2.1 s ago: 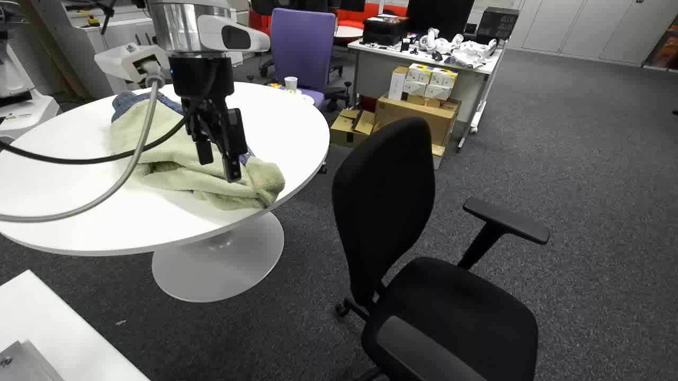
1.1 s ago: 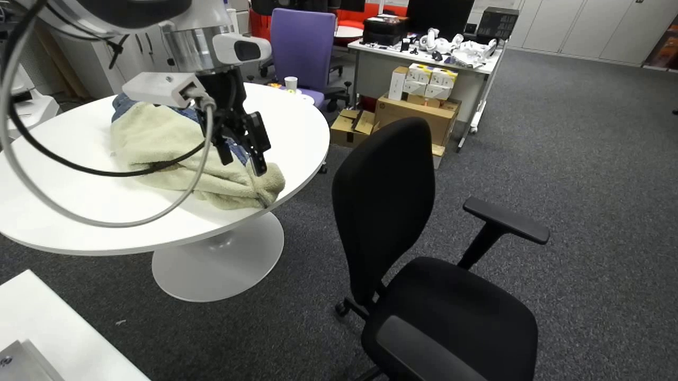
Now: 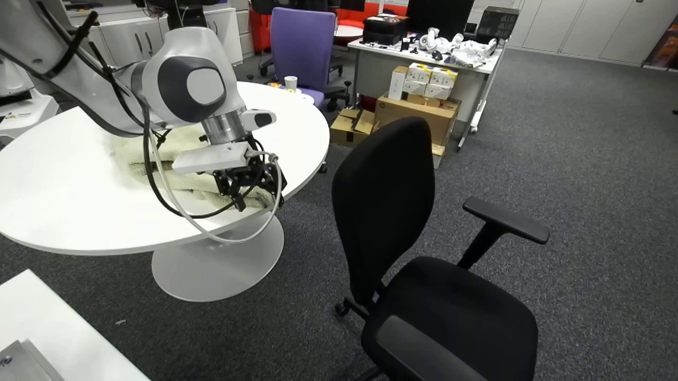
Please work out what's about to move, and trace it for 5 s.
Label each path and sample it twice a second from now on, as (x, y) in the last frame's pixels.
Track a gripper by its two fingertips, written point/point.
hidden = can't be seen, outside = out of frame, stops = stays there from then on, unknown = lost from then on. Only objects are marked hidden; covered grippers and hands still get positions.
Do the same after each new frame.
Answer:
black office chair: (429, 260) (429, 260) (429, 260) (429, 260) (429, 260) (428, 261) (427, 261) (422, 260) (410, 260) (396, 261) (381, 261)
gripper: (280, 206)/(245, 210) (296, 176)/(263, 175) (338, 136)/(303, 136) (357, 148)/(323, 142) (362, 180)/(329, 171) (369, 194)/(338, 184) (357, 193)/(336, 187) (346, 190)/(327, 186) (328, 193)/(309, 188) (298, 187)/(279, 183) (289, 209)/(267, 205)

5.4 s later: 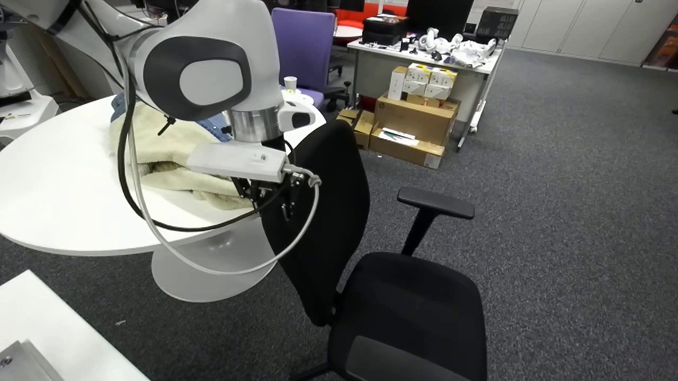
black office chair: (370, 261) (369, 261) (368, 261) (374, 258) (382, 257) (387, 257) stops
gripper: (288, 218)/(265, 215) (286, 219)/(263, 217) (288, 215)/(251, 212) (246, 157)/(207, 166) (208, 124)/(172, 134) (265, 150)/(232, 154) (287, 144)/(259, 139) (303, 134)/(280, 125) (314, 150)/(297, 135) (314, 155)/(303, 144) (312, 155)/(301, 146)

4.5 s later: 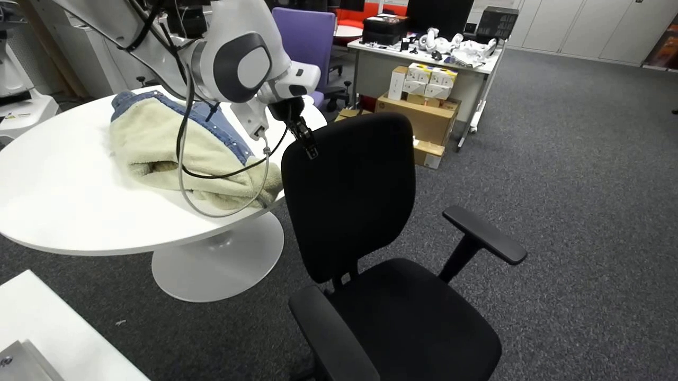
black office chair: (390, 257) (390, 257) (382, 257) (377, 258) stops
gripper: (314, 155)/(303, 144) (313, 154)/(301, 145) (304, 161)/(290, 155) (297, 173)/(280, 169) (296, 177)/(279, 173) (296, 188)/(266, 181) (287, 163)/(256, 158) (246, 143)/(213, 141) (242, 165)/(208, 176) (243, 169)/(216, 192) (235, 165)/(214, 190)

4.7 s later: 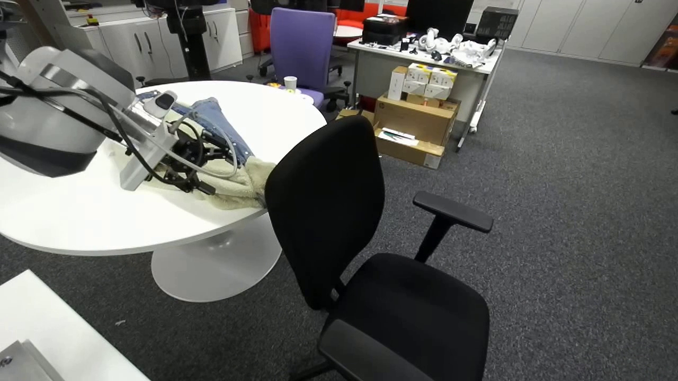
gripper: (239, 166)/(215, 190) (235, 165)/(214, 190) (234, 166)/(214, 192) (249, 170)/(233, 195) (262, 182)/(247, 202) (269, 180)/(256, 199) (277, 177)/(264, 196) (286, 176)/(273, 195) (288, 174)/(278, 191) (286, 172)/(282, 177) (277, 169)/(277, 170)

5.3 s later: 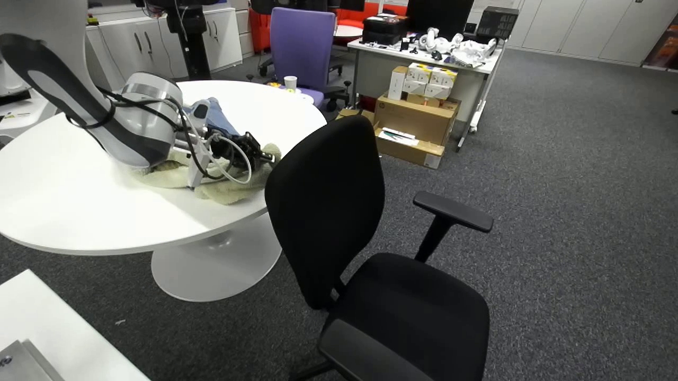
fleece-lined denim jacket: (192, 147) (190, 145) (187, 143) (185, 140) (185, 130) (190, 119) (214, 115) (240, 129) (243, 113) (249, 102) (282, 112)
gripper: (272, 159)/(271, 160) (257, 140)/(256, 140) (247, 137)/(246, 137) (231, 129)/(230, 129) (225, 105)/(224, 105) (213, 63)/(212, 63) (262, 41)/(261, 41) (314, 38)/(313, 38) outside outside outside

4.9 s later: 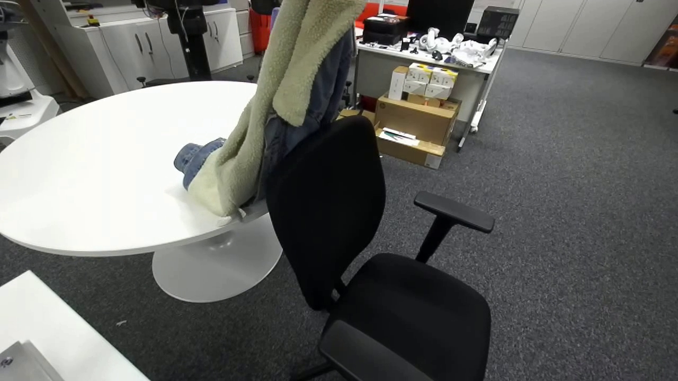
fleece-lined denim jacket: (274, 112) (302, 113) (317, 146) (314, 169) (309, 174) (307, 173) stops
gripper: outside outside (473, 83)/(472, 83) (445, 205)/(445, 204) (419, 236)/(415, 234) (439, 224)/(419, 214) (429, 198)/(404, 178) (396, 169)/(374, 146) (368, 115)/(338, 97) (323, 87)/(290, 73) (304, 116)/(271, 104)

